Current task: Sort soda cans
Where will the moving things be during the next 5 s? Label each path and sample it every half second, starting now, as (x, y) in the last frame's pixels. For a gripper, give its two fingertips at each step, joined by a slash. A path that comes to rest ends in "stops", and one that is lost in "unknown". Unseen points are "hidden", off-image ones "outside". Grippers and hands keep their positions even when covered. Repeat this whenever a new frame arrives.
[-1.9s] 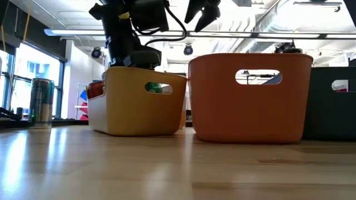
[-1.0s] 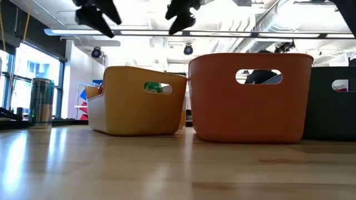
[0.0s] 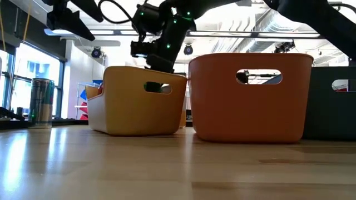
green soda can: (152, 103) (154, 45) (181, 6) (187, 8) (187, 8) (186, 8) (187, 7) (193, 5) (201, 2) (202, 3) (203, 3)
robot's left gripper: (95, 40)/(103, 23) (96, 48)/(105, 35) (142, 72)/(151, 63) (142, 96)/(149, 94) (141, 113)/(145, 114) (137, 113)/(139, 114) (145, 97)/(146, 97) (143, 100)/(139, 101) (136, 102)/(138, 101) (145, 96)/(147, 92) (133, 120)/(136, 121)
robot's right gripper: (146, 99)/(148, 98) (152, 36)/(156, 40) outside/(185, 1) outside/(189, 4) outside/(189, 4) outside/(189, 4) outside/(189, 4) outside outside stops

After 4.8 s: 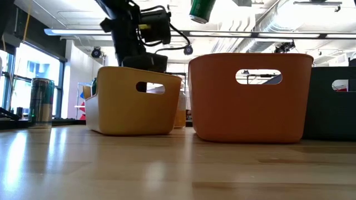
green soda can: (204, 3) (202, 3) (201, 2) (200, 2) (198, 1) (198, 1) (198, 1) (198, 1) (198, 1) (189, 4) (159, 26)
robot's left gripper: (137, 116)/(141, 114) (136, 124)/(140, 124) (140, 123)/(143, 124) (151, 83)/(151, 82) (151, 74)/(151, 73) (158, 104)/(163, 98) (147, 124)/(153, 125) (130, 130)/(138, 134) (135, 111)/(141, 109) (143, 47)/(148, 34) outside
robot's right gripper: outside outside outside outside outside outside outside outside outside outside (145, 16)/(151, 25)

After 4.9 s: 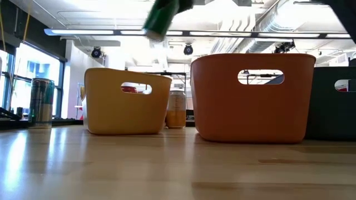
green soda can: (162, 17) (148, 59) (133, 102) stops
red cola can: hidden hidden hidden hidden hidden hidden (130, 1) (129, 1) (147, 3) hidden hidden
robot's left gripper: outside outside outside outside outside (139, 12)/(139, 7) (150, 3)/outside (149, 3)/outside (131, 10)/(131, 4) outside outside
robot's right gripper: (157, 7)/(163, 17) (131, 74)/(136, 75) (127, 97)/(135, 97) (131, 76)/(140, 81) outside outside outside outside outside outside outside

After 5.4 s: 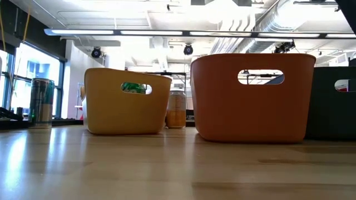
yellow plastic bin: (126, 102) (126, 102) (126, 102) (126, 102) (126, 102) (123, 102) (114, 102) stops
green soda can: (133, 103) (133, 103) (133, 103) (133, 103) (133, 103) (131, 103) (125, 104) stops
red cola can: hidden hidden hidden (116, 0) (110, 26) (106, 68) (111, 100) (109, 103) stops
robot's left gripper: outside outside outside outside (96, 25)/(103, 9) (108, 71)/(110, 65) (109, 91)/(108, 90) (109, 89)/(106, 88) (135, 49)/(141, 40) (151, 76)/(166, 71) (151, 101)/(165, 99)

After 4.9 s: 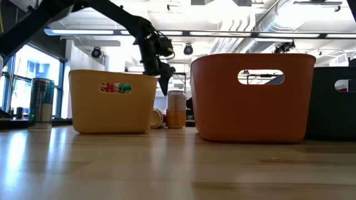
yellow plastic bin: (112, 102) (112, 102) (112, 102) (112, 102) (112, 102) (112, 102) (112, 102) (107, 101) (100, 99) stops
green soda can: (123, 104) (123, 104) (123, 104) (123, 104) (123, 104) (123, 104) (123, 104) (119, 103) (115, 102) stops
red cola can: (109, 103) (109, 103) (109, 103) (109, 103) (109, 103) (109, 103) (109, 103) (103, 102) (96, 101) stops
orange and white soda can: (176, 109) (177, 109) (180, 109) (181, 109) (182, 110) (182, 114) (183, 118) stops
robot's left gripper: (151, 97)/(165, 95) (153, 115)/(168, 111) (152, 118)/(169, 114) (161, 113)/(178, 107) (163, 114)/(180, 109) (160, 114)/(178, 110) (158, 114)/(175, 111) (149, 109)/(166, 109) (137, 106)/(156, 102) (145, 110)/(165, 105) (150, 125)/(172, 120)
robot's right gripper: outside outside outside outside/(189, 0) outside/(190, 0) outside/(190, 0) outside/(190, 1) outside/(192, 3) outside/(196, 10) (187, 0)/(197, 12) (188, 2)/(198, 13)

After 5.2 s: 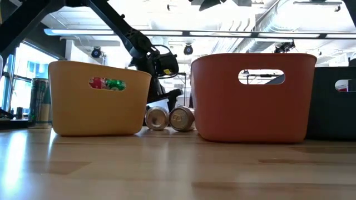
red cola can: (157, 118) (158, 89) (149, 32) (151, 19) (157, 18) (159, 19) (159, 20) (159, 20) (160, 22) (162, 25) (142, 46)
robot's left gripper: (151, 130)/(172, 125) (155, 105)/(170, 100) (154, 34)/(159, 28) (162, 21)/(165, 19) (168, 20)/(170, 16) (169, 19)/(172, 18) (169, 20)/(172, 19) (166, 20)/(170, 20) (158, 19)/(163, 21) (141, 10)/(148, 8) (112, 17)/(125, 6)
robot's right gripper: (189, 2)/(198, 13) (192, 8)/(201, 17) outside/(183, 9) (162, 2)/(167, 16) outside/(163, 14) (161, 3)/(166, 20) (161, 7)/(164, 20) (161, 6)/(164, 18) (165, 11)/(169, 20) (170, 15)/(173, 24) (147, 30)/(147, 41)

